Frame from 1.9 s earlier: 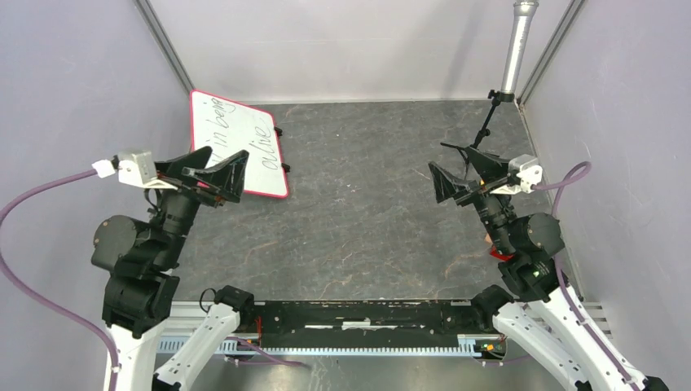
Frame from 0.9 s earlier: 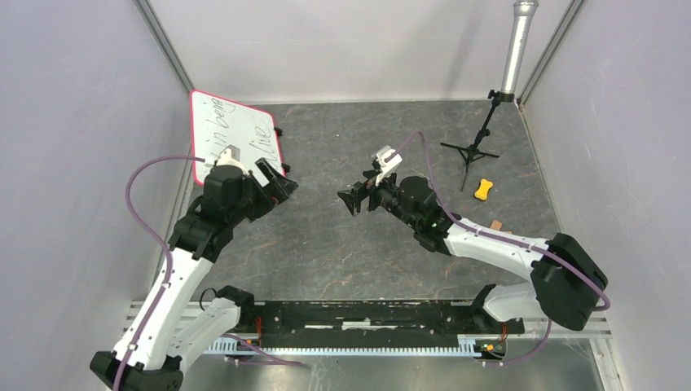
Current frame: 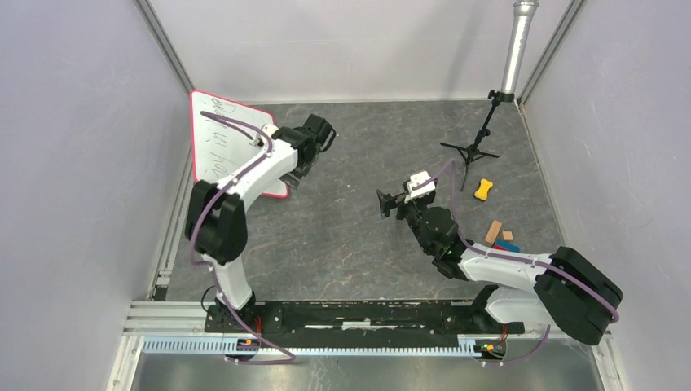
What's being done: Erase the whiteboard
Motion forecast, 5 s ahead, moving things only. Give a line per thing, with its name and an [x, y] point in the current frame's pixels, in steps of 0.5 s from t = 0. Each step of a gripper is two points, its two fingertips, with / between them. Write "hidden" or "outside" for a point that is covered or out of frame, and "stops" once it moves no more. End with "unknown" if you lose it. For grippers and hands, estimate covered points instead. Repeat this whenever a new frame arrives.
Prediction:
red-framed whiteboard: [236, 146] [236, 146] [236, 146] [236, 146] [236, 146] [241, 148] [251, 153] [268, 160] [288, 168] [297, 176] [298, 177]
robot's left gripper: [291, 179]/[304, 157] [286, 168]/[291, 150] [283, 173]/[285, 158] [282, 173]/[283, 163] [282, 168]/[283, 165] [284, 176]/[285, 173] [293, 187]/[295, 185] [303, 201]/[306, 200] [315, 217]/[318, 216] [318, 229]/[331, 227] [319, 235]/[348, 237]
robot's right gripper: [378, 190]/[407, 178] [379, 190]/[409, 179] [378, 191]/[408, 179] [378, 191]/[408, 179] [378, 191]/[408, 179] [378, 191]/[407, 179] [377, 192]/[406, 180] [378, 193]/[407, 180] [381, 190]/[411, 178] [385, 189]/[416, 178] [392, 186]/[424, 178]

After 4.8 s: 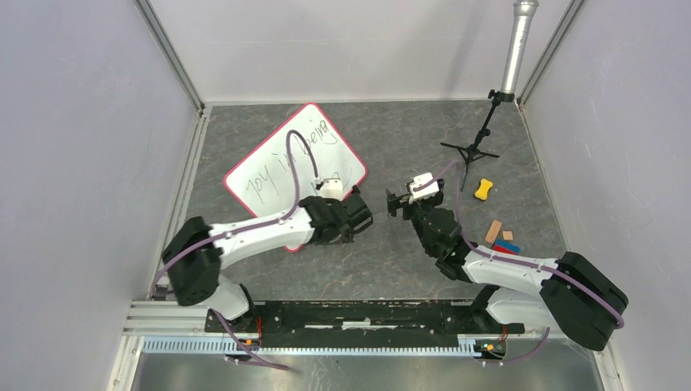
yellow bone-shaped eraser: [484, 190] [484, 190] [484, 190] [484, 190] [484, 191] [455, 199] [388, 171] [326, 139] [300, 138] [291, 147] [293, 150]
robot's left gripper: [317, 235]/[342, 234] [323, 224]/[351, 234] [331, 231]/[356, 245] [326, 229]/[351, 243] [317, 202]/[346, 212] [275, 142]/[307, 138] [254, 124]/[283, 116] [259, 126]/[281, 119] [265, 126]/[281, 120] [268, 129]/[282, 123] [271, 128]/[284, 123]
robot's right gripper: [387, 189]/[418, 178] [434, 180]/[466, 185] [475, 184]/[502, 198] [478, 183]/[497, 192] [481, 190]/[489, 194] [466, 204]/[472, 206] [385, 188]/[390, 186] [325, 131]/[331, 128] [294, 141]/[298, 137] [290, 151]/[302, 141] [290, 150]/[300, 142]

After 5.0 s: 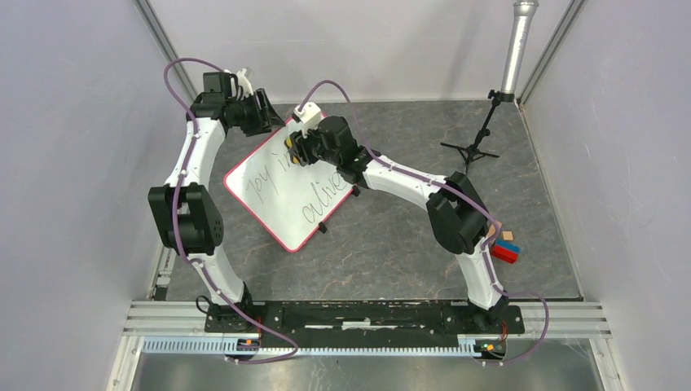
yellow bone-shaped eraser: [293, 150] [291, 149] [293, 148] [311, 145] [307, 141] [305, 137] [313, 130] [302, 131] [300, 146] [302, 154] [306, 154]
robot's left gripper: [271, 128]/[284, 123] [277, 128]/[285, 125] [281, 129]/[285, 127] stops
robot's right gripper: [290, 150]/[300, 142] [287, 150]/[296, 143] [290, 150]/[297, 144] [310, 147]/[317, 143] [307, 143]/[314, 140] [305, 136]/[311, 134] [306, 130]/[313, 127] [299, 132]/[305, 129] [310, 143]/[317, 140] [289, 160]/[295, 155] [310, 155]/[317, 151]

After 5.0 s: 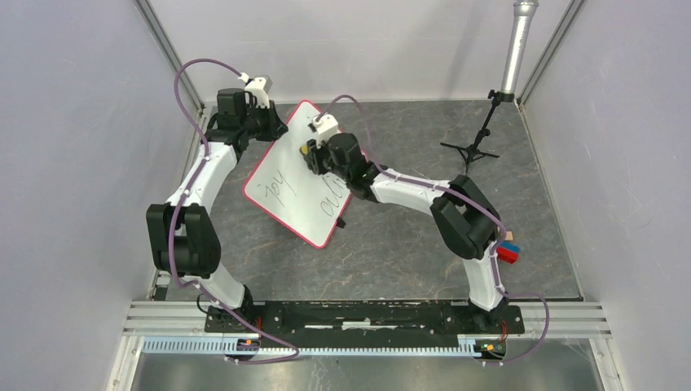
yellow bone-shaped eraser: [307, 154] [308, 166] [294, 176] [271, 181] [284, 160] [271, 172] [265, 174] [276, 172] [291, 172] [292, 174] [278, 187]
robot's left gripper: [286, 128]/[288, 128] [286, 127]/[288, 128] [287, 127]/[288, 127] [287, 126]/[289, 126] [288, 126]/[289, 126] [287, 126]/[288, 126] [289, 126]/[290, 126] [289, 126]/[290, 126] [278, 138]/[299, 136] [271, 156]/[279, 153] [271, 155]/[279, 153]
robot's right gripper: [304, 158]/[311, 154] [296, 176]/[302, 171] [303, 174]/[309, 169] [266, 189]/[271, 182] [286, 159]/[293, 154] [264, 182]/[269, 175] [257, 184]/[262, 177] [286, 170]/[292, 165] [292, 175]/[298, 170] [291, 177]/[296, 172] [273, 195]/[278, 188]

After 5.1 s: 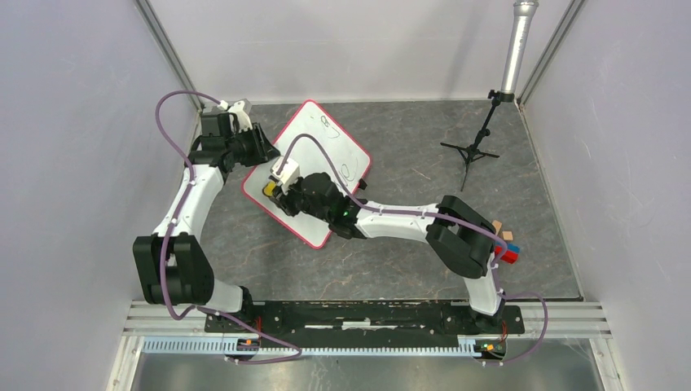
yellow bone-shaped eraser: [272, 192] [302, 184] [273, 196] [334, 170] [314, 176] [330, 164] [343, 164] [336, 169] [348, 159] [357, 157] [350, 165]
robot's right gripper: [272, 196]/[277, 189] [300, 188]/[306, 183] [267, 199]/[273, 193] [333, 171]/[340, 169] [311, 178]/[318, 174] [327, 165]/[333, 163] [353, 165]/[359, 165] [332, 167]/[339, 165] [344, 158]/[350, 157] [353, 155]/[359, 154] [345, 167]/[351, 166]

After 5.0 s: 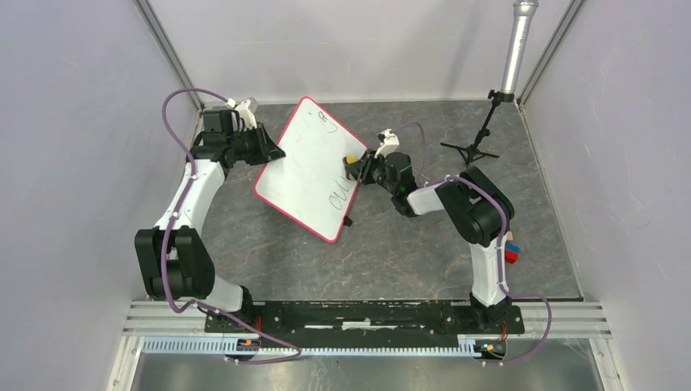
yellow bone-shaped eraser: [350, 166] [354, 147] [356, 156] [357, 149] [345, 165] [344, 186] [355, 183] [339, 177] [323, 193] [351, 193] [331, 198]
robot's right gripper: [346, 167]/[352, 166] [351, 146]/[355, 147] [353, 160]/[358, 160] [354, 141]/[358, 142] [345, 164]/[350, 164] [340, 193]/[345, 191] [349, 183]/[355, 182] [333, 177]/[338, 175] [319, 196]/[325, 193] [346, 193]/[351, 193] [327, 198]/[333, 197]

